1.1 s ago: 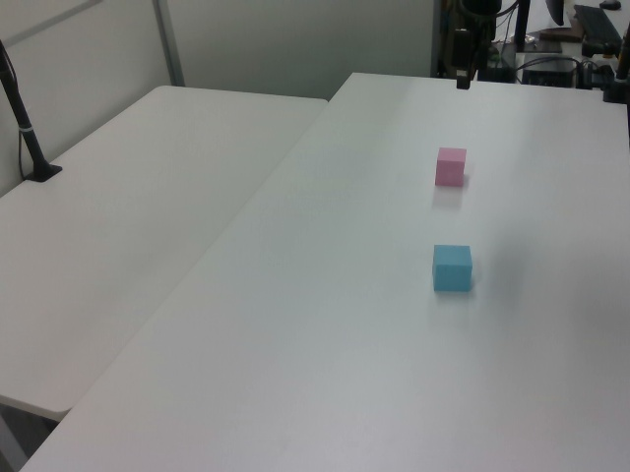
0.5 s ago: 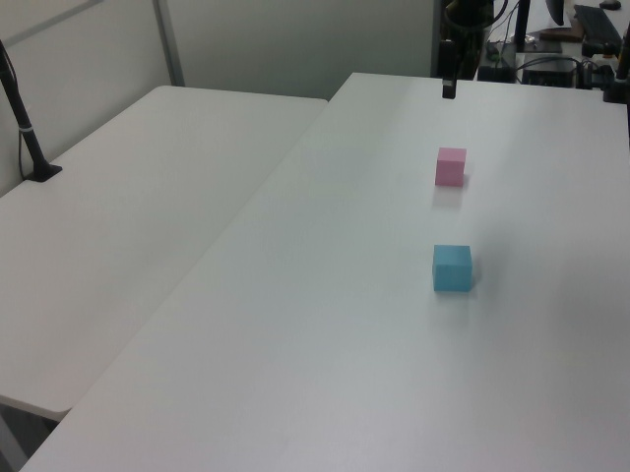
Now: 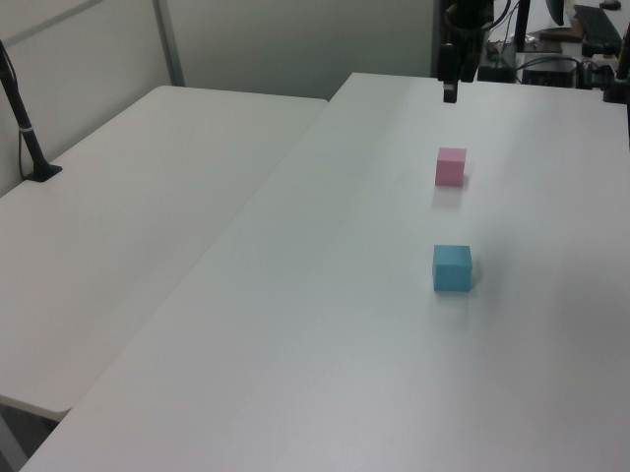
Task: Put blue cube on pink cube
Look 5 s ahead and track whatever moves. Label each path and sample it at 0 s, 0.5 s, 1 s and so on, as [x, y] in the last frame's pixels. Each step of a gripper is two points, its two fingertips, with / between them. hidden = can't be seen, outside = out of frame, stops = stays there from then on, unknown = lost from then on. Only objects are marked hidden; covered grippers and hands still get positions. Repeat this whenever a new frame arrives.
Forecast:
blue cube: [452, 267] [452, 267] [452, 267] [452, 267] [452, 268] [452, 268] [451, 224] [452, 151] [453, 117] [453, 124] [451, 137]
gripper: [466, 83]/[450, 102] [465, 82]/[450, 101] [453, 117]/[443, 140] [444, 182]/[444, 209] [449, 236]/[452, 266] [448, 250]/[451, 277] [444, 221]/[444, 239] [451, 133]/[446, 147] [460, 99]/[455, 111] [454, 115]/[449, 127] [453, 125]/[449, 137]

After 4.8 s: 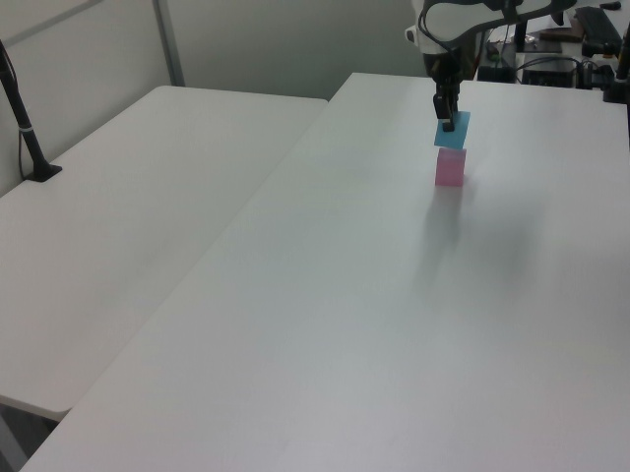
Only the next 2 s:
blue cube: [452, 130] [450, 142] stops
gripper: [454, 119]/[450, 131] [452, 132]/[448, 143] [458, 132]/[451, 152] [457, 94]/[446, 114] [477, 61]/[465, 77]

